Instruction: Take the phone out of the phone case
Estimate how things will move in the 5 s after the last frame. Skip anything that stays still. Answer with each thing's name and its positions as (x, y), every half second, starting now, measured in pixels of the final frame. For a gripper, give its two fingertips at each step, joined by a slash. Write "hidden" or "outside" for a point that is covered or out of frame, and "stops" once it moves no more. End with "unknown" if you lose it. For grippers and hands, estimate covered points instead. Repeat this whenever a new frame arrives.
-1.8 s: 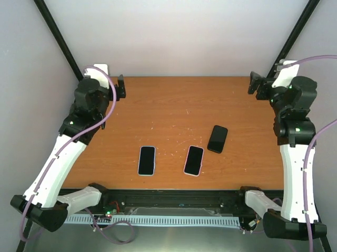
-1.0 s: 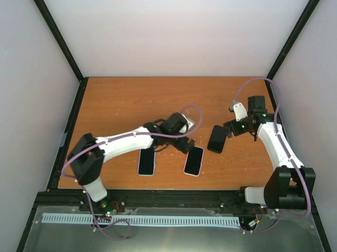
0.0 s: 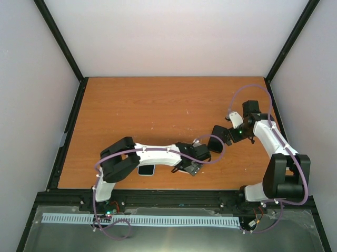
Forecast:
black phone: (217, 139) (217, 139) (212, 133) (205, 124) (205, 123) (204, 130) (204, 140) (205, 141) (205, 141) (205, 141) (203, 135)
black phone case: (217, 139) (217, 139) (212, 133) (205, 124) (205, 123) (204, 130) (204, 140) (205, 141) (205, 141) (205, 141) (203, 135)
phone in pink case: (189, 160) (180, 151) (175, 147) stops
robot's left gripper: (178, 154)/(193, 167) (164, 147)/(181, 156) (163, 139)/(182, 147) (160, 137)/(179, 144) (160, 140)/(179, 147) (160, 141)/(179, 148) (157, 141)/(176, 146) (155, 140)/(175, 145) (157, 138)/(177, 142) (157, 130)/(177, 130) (174, 117)/(183, 115)
robot's right gripper: (223, 141)/(239, 134) (232, 149)/(241, 134) (222, 144)/(225, 127) (206, 120)/(211, 105) (204, 123)/(204, 109) (208, 135)/(207, 124) (206, 147)/(214, 133) (198, 146)/(209, 133) (200, 149)/(210, 137) (202, 147)/(210, 138) (200, 141)/(209, 131)

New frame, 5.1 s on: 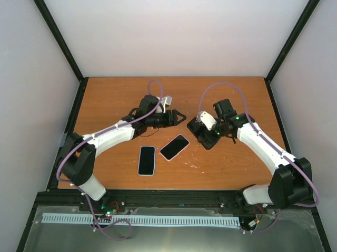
black phone: (203, 133) (203, 133) (203, 133) (203, 133) (203, 133) (197, 130) (190, 131) (185, 133) (185, 135) stops
black phone case: (203, 133) (203, 133) (203, 133) (203, 133) (203, 133) (197, 130) (190, 131) (185, 133) (185, 135) stops
robot's left gripper: (178, 120)/(186, 118) (188, 126)/(192, 125) (193, 128)/(194, 127) (195, 128)/(196, 127) (197, 128)/(198, 128) (190, 125)/(191, 125) (179, 126)/(180, 127) (176, 126)/(175, 128) (176, 125)/(175, 127) (175, 128)/(174, 130) (175, 129)/(174, 130)
robot's right gripper: (199, 141)/(208, 130) (198, 140)/(207, 129) (199, 141)/(208, 130) (199, 141)/(209, 130) (200, 141)/(209, 130) (197, 136)/(209, 122) (196, 134)/(202, 116) (201, 153)/(199, 139) (202, 159)/(200, 149) (202, 157)/(201, 149) (201, 156)/(199, 148)

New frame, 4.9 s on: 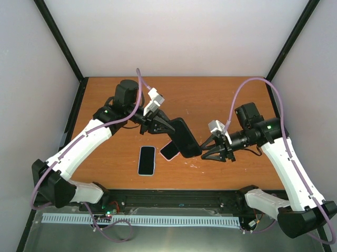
black phone: (184, 138) (184, 137) (184, 135) (185, 133) (186, 132) (185, 133) (183, 127) (183, 125) (183, 125) (182, 119) (179, 110)
black phone case: (184, 138) (184, 137) (184, 135) (185, 133) (186, 132) (185, 133) (183, 127) (183, 125) (183, 125) (182, 119) (179, 110)
robot's left gripper: (175, 129)/(174, 130) (176, 129)/(175, 130) (176, 125)/(174, 126) (178, 121)/(177, 122) (179, 125)/(179, 126) (178, 125)/(178, 127) (177, 120)/(177, 125) (178, 118)/(177, 122) (179, 119)/(179, 121) (179, 116)/(179, 118) (171, 100)/(171, 101)
robot's right gripper: (202, 157)/(200, 149) (200, 153)/(199, 150) (200, 154)/(198, 151) (199, 151)/(198, 147) (192, 142)/(191, 132) (186, 131)/(187, 127) (185, 125)/(185, 124) (185, 121)/(185, 120) (185, 121)/(185, 120) (191, 119)/(192, 114) (203, 128)/(202, 123)

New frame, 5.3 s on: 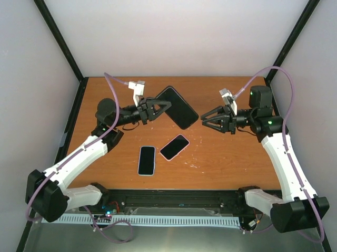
robot's left gripper: (170, 102)/(170, 103) (170, 101)/(170, 101) (170, 102)/(170, 103) (172, 106)/(171, 107) (173, 111)/(171, 113) (176, 106)/(174, 107) (177, 96)/(176, 98) (174, 95)/(174, 96) (173, 101)/(172, 102) (174, 102)/(173, 104) (175, 104)/(176, 107)
robot's right gripper: (202, 122)/(201, 118) (200, 120)/(198, 115) (198, 122)/(197, 119) (199, 123)/(198, 122) (197, 135)/(196, 133) (192, 130)/(192, 129) (189, 119)/(189, 115) (183, 112)/(184, 108) (180, 116)/(180, 112) (182, 116)/(183, 112) (185, 112)/(185, 111)

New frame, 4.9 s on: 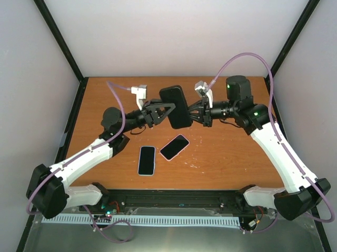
black phone: (176, 107) (200, 116) (209, 129) (210, 137) (210, 139) (210, 139) (210, 139) (209, 138) (208, 137) (206, 136) (201, 132)
black phone case: (176, 107) (200, 116) (209, 129) (211, 137) (210, 139) (210, 139) (210, 139) (210, 138) (210, 137) (210, 137) (214, 135)
robot's left gripper: (175, 102)/(175, 105) (172, 113)/(180, 114) (190, 136)/(199, 142) (200, 140)/(207, 147) (207, 146)/(212, 152) (205, 146)/(210, 151) (207, 144)/(212, 149) (207, 142)/(211, 146) (207, 143)/(208, 144) (201, 140)/(202, 141) (195, 136)/(196, 137)
robot's right gripper: (182, 113)/(183, 112) (204, 121)/(205, 121) (213, 133)/(214, 133) (212, 141)/(213, 142) (212, 144)/(213, 144) (212, 143)/(213, 144) (211, 144)/(212, 144) (211, 143)/(212, 143) (210, 141)/(211, 142) (210, 142)/(211, 142) (216, 140)/(217, 141)

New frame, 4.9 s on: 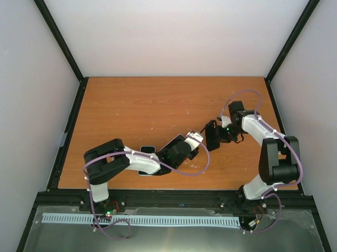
black phone: (201, 132) (200, 133) (199, 134) (200, 136) (203, 138) (206, 140) (206, 140) (206, 140) (207, 140) (211, 140) (211, 140)
black phone case: (212, 135) (216, 137) (218, 138) (220, 140) (220, 140) (220, 140) (220, 140) (220, 140) (222, 140) (230, 139) (230, 139)
robot's left gripper: (196, 136)/(197, 137) (194, 138)/(195, 139) (193, 138)/(194, 139) (198, 139)/(199, 141) (203, 148)/(204, 150) (208, 150)/(211, 155) (206, 151)/(214, 164) (179, 134)/(194, 145) (168, 141)/(183, 149) (165, 142)/(183, 151) (163, 142)/(180, 150)
robot's right gripper: (215, 141)/(216, 141) (222, 138)/(223, 138) (221, 144)/(226, 146) (233, 135)/(241, 138) (233, 134)/(240, 138) (232, 133)/(239, 137) (233, 130)/(239, 132) (221, 129)/(225, 129) (224, 135)/(228, 134) (235, 134)/(239, 134) (225, 134)/(230, 133)

